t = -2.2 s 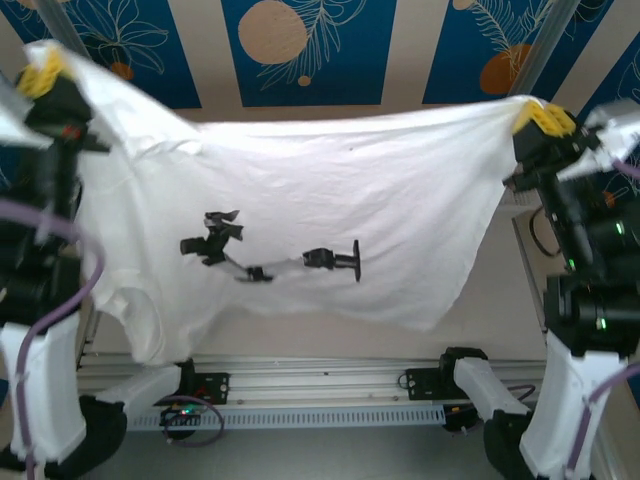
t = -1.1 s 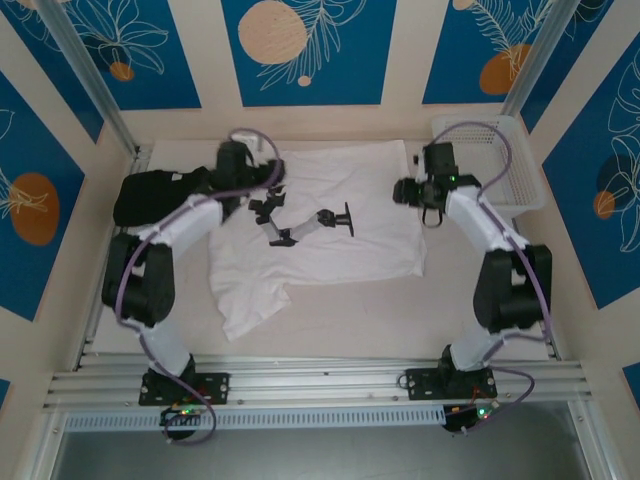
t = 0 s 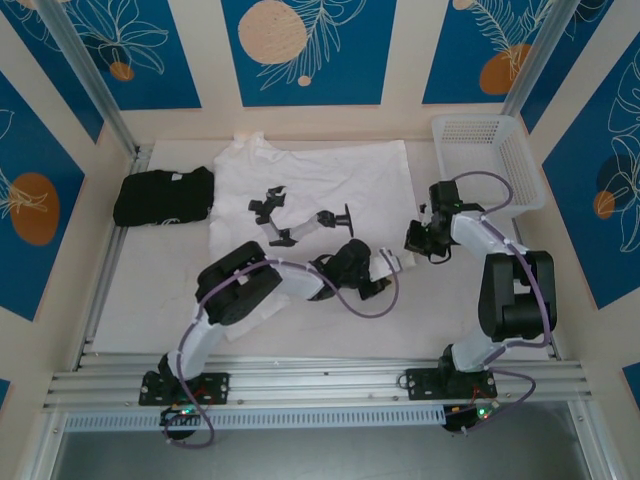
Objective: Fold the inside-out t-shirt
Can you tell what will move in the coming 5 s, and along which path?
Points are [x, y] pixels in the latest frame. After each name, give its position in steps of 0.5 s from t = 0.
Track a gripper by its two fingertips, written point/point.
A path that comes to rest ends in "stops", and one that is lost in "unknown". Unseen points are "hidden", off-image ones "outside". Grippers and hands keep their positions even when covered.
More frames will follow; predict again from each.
robot's left gripper: [390, 276]/[390, 276] [363, 257]/[363, 257] [362, 257]/[362, 257] [361, 258]/[361, 258] [359, 257]/[359, 257] [368, 270]/[368, 270] [375, 282]/[375, 282] stops
robot's right gripper: [409, 247]/[410, 248] [384, 237]/[395, 240] [371, 248]/[385, 247] [369, 231]/[371, 231] [401, 228]/[401, 228] [406, 253]/[408, 254] [405, 260]/[414, 263] [401, 264]/[410, 266] stops

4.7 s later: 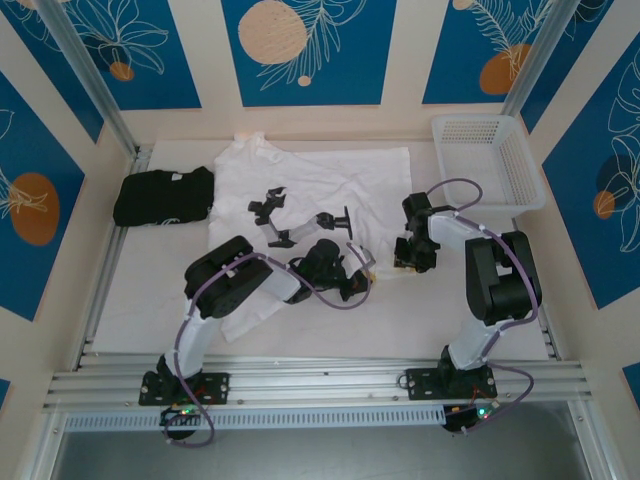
white t-shirt: [304, 226] [304, 226] [304, 226] [304, 226] [305, 225] [305, 225] [305, 224] [305, 224] [305, 223] [305, 218] [305, 212]
robot's left gripper: [376, 281]/[376, 281] [376, 280]/[376, 280] [377, 280]/[377, 280] [378, 280]/[378, 280] [381, 281]/[381, 281] [383, 281]/[383, 281] [380, 276]/[385, 287] [311, 255]/[324, 260] [225, 321]/[245, 319] [227, 336]/[234, 335] [228, 264]/[228, 264]
robot's right gripper: [401, 266]/[411, 268] [401, 267]/[407, 268] [405, 267]/[409, 267] [408, 265]/[408, 265] [412, 252]/[412, 252] [410, 249]/[410, 249] [417, 251]/[417, 251] [429, 235]/[429, 235] [417, 232]/[417, 232] [415, 231]/[415, 231] [428, 214]/[428, 214]

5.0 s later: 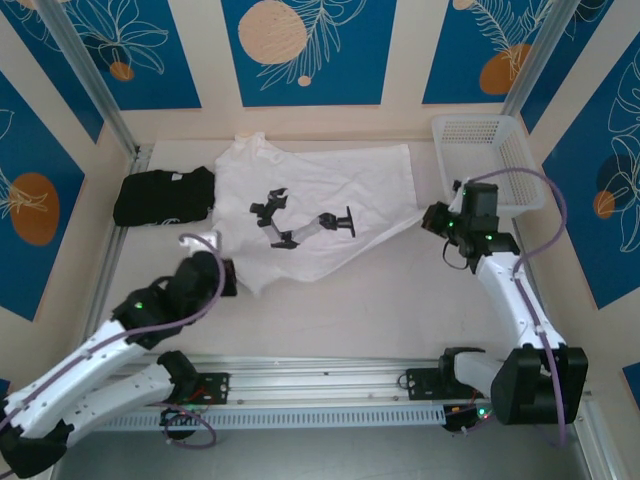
white t-shirt: [305, 212] [311, 226] [316, 234] [293, 207] [260, 180] [298, 237] [318, 235] [316, 233] [316, 233] [324, 235] [332, 239]
robot's left gripper: [227, 262]/[227, 262] [124, 152]/[124, 152] [175, 101]/[175, 101] [151, 76]/[151, 76] [9, 101]/[9, 101] [136, 57]/[136, 57] [240, 123]/[249, 123] [238, 167]/[255, 161] [251, 240]/[268, 234] [255, 245]/[272, 239] [249, 247]/[268, 242]
robot's right gripper: [429, 213]/[429, 213] [519, 154]/[519, 154] [467, 119]/[467, 119] [468, 101]/[468, 101] [566, 121]/[566, 121] [526, 92]/[526, 92] [415, 124]/[422, 126] [397, 172]/[412, 175] [416, 240]/[428, 247] [420, 248]/[432, 254] [432, 261]/[444, 268]

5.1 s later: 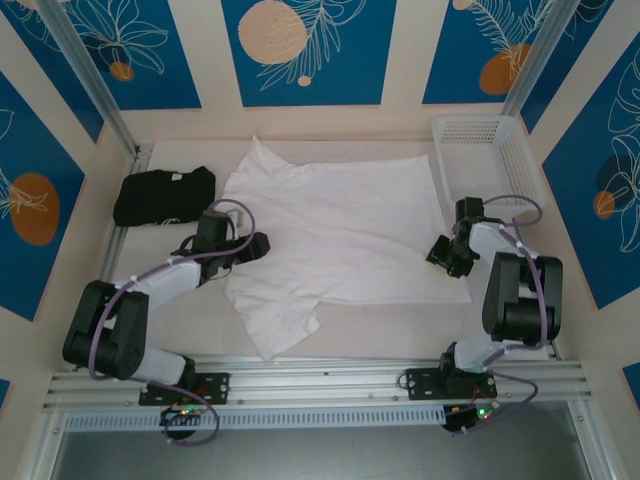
white t-shirt: [333, 240] [333, 240] [333, 240] [333, 240] [333, 240] [333, 239] [330, 237] [329, 225] [328, 211] stops
robot's left gripper: [248, 249]/[267, 243] [250, 253]/[269, 250] [254, 258]/[273, 256] [256, 288]/[275, 288] [246, 338]/[266, 341] [262, 347]/[271, 349] [258, 327]/[258, 327] [246, 254]/[246, 254] [235, 227]/[235, 227] [237, 210]/[237, 210] [221, 203]/[236, 197]
robot's right gripper: [433, 262]/[446, 269] [459, 276]/[472, 288] [457, 294]/[466, 304] [457, 291]/[458, 292] [454, 283]/[454, 283] [452, 279]/[452, 279] [453, 274]/[454, 275] [453, 237]/[455, 238] [445, 221]/[447, 222] [439, 212]/[442, 213] [425, 197]/[435, 201]

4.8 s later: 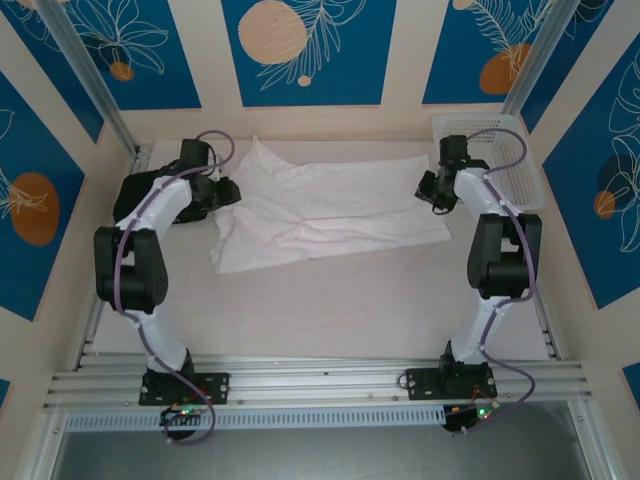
white t-shirt: [326, 209] [326, 209] [328, 211] [332, 236] [331, 236] [330, 236] [330, 236] [330, 236] [327, 245] [324, 256] [320, 267]
robot's left gripper: [229, 201]/[237, 198] [233, 228]/[249, 221] [243, 255]/[259, 249] [238, 273]/[255, 267] [228, 264]/[245, 256] [227, 273]/[244, 265] [227, 272]/[244, 265] [222, 264]/[239, 257] [256, 235]/[273, 230] [246, 254]/[263, 249] [227, 249]/[249, 244]
robot's right gripper: [423, 196]/[432, 200] [406, 216]/[417, 218] [404, 230]/[414, 230] [414, 264]/[424, 264] [285, 259]/[298, 244] [277, 251]/[278, 250] [326, 212]/[335, 211] [334, 238]/[346, 236] [381, 249]/[394, 251] [371, 269]/[385, 270] [369, 251]/[393, 254]

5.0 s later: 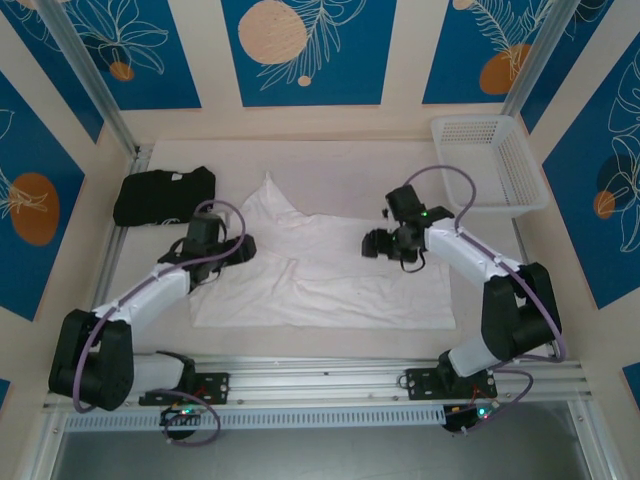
white t-shirt: [320, 267] [320, 267] [320, 267] [320, 267] [318, 267] [312, 266] stops
robot's left gripper: [228, 250]/[249, 245] [238, 218]/[259, 211] [247, 216]/[266, 210] [249, 219]/[268, 212] [254, 214]/[273, 208] [231, 223]/[250, 214] [233, 210]/[251, 201] [231, 203]/[249, 193] [228, 183]/[247, 175] [239, 175]/[253, 171] [250, 178]/[251, 177]
robot's right gripper: [369, 253]/[393, 256] [405, 210]/[426, 216] [425, 222]/[446, 227] [426, 219]/[445, 223] [423, 196]/[447, 200] [408, 216]/[430, 220] [404, 211]/[423, 213] [410, 214]/[428, 216] [415, 213]/[419, 214] stops

